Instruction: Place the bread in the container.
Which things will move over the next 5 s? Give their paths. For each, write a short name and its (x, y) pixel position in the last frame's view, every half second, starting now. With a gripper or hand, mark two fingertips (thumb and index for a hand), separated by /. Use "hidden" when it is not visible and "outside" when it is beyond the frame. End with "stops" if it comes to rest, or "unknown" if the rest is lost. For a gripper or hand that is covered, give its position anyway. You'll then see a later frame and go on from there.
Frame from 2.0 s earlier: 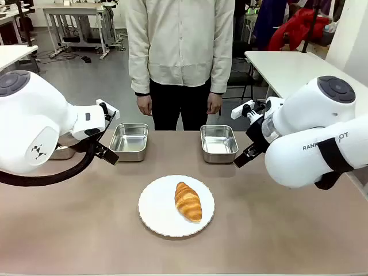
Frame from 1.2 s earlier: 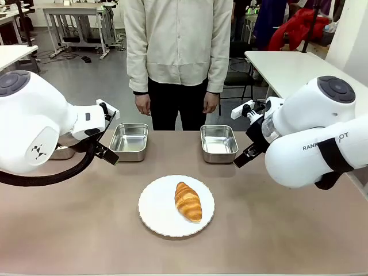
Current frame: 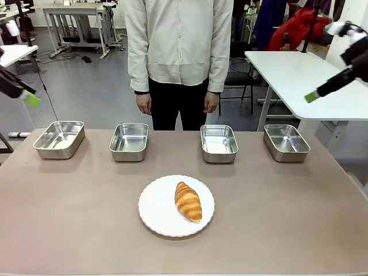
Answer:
robot's left gripper: (42, 106)/(39, 96) (26, 107)/(25, 95) outside/(1, 80) outside stops
robot's right gripper: (321, 93)/(306, 100) (327, 96)/(315, 102) (341, 91)/(329, 96) (366, 79)/(356, 81) (367, 77)/(358, 77) stops

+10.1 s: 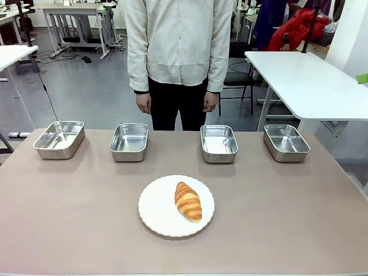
hand on the left: (149, 110)/(149, 114) (149, 110)/(149, 114) (150, 110)/(149, 114) (151, 110)/(150, 114) (154, 109)/(153, 113) (158, 108)/(157, 112) (169, 109)/(168, 113) (168, 110)/(168, 115) (157, 109)/(156, 113) (146, 113)/(146, 117) (146, 112)/(146, 116)
hand on the right: (205, 109)/(204, 112) (205, 109)/(204, 112) (205, 109)/(205, 112) (207, 110)/(207, 114) (210, 113)/(212, 118) (213, 117)/(218, 124) (214, 116)/(217, 125) (214, 116)/(217, 125) (212, 116)/(217, 125) stops
robot's right gripper: outside/(359, 79) outside/(359, 79) outside/(359, 79) outside/(359, 79) outside/(359, 79) outside/(359, 79) outside/(359, 79) outside/(359, 79) (363, 77)/(353, 78) (303, 85)/(284, 89) (250, 137)/(223, 144)

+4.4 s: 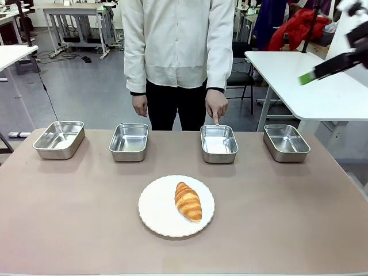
robot's right gripper: (315, 80)/(298, 82) (260, 126)/(234, 132) (230, 159)/(203, 167) (235, 151)/(209, 159) (213, 179)/(185, 188) (203, 190)/(176, 200) (199, 195)/(172, 204) (199, 199)/(172, 208) (195, 201)/(176, 208) (195, 201)/(178, 207) (195, 196)/(178, 201)

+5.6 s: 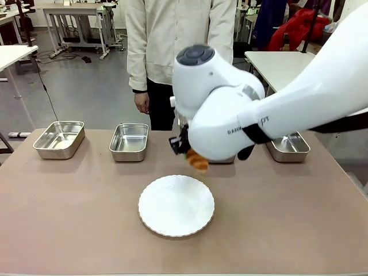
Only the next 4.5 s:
croissant: (196, 154) (213, 130) (220, 133) (220, 137) (220, 141) (220, 144) stops
hand on the right: (209, 114)/(217, 125) (209, 114)/(217, 125) (209, 114)/(217, 125) (209, 114)/(217, 125) (208, 114)/(217, 125) (208, 114)/(217, 125) (208, 114)/(217, 125) (207, 112)/(213, 120) (204, 110)/(208, 115) (201, 110)/(204, 113)
robot's right gripper: (203, 152)/(186, 156) (223, 128)/(207, 131) (227, 134)/(212, 137) (228, 135)/(212, 137) (228, 128)/(205, 130) (229, 128)/(206, 130) (229, 128)/(206, 130) (229, 128)/(206, 130) (235, 115)/(210, 116) (253, 133)/(225, 136)

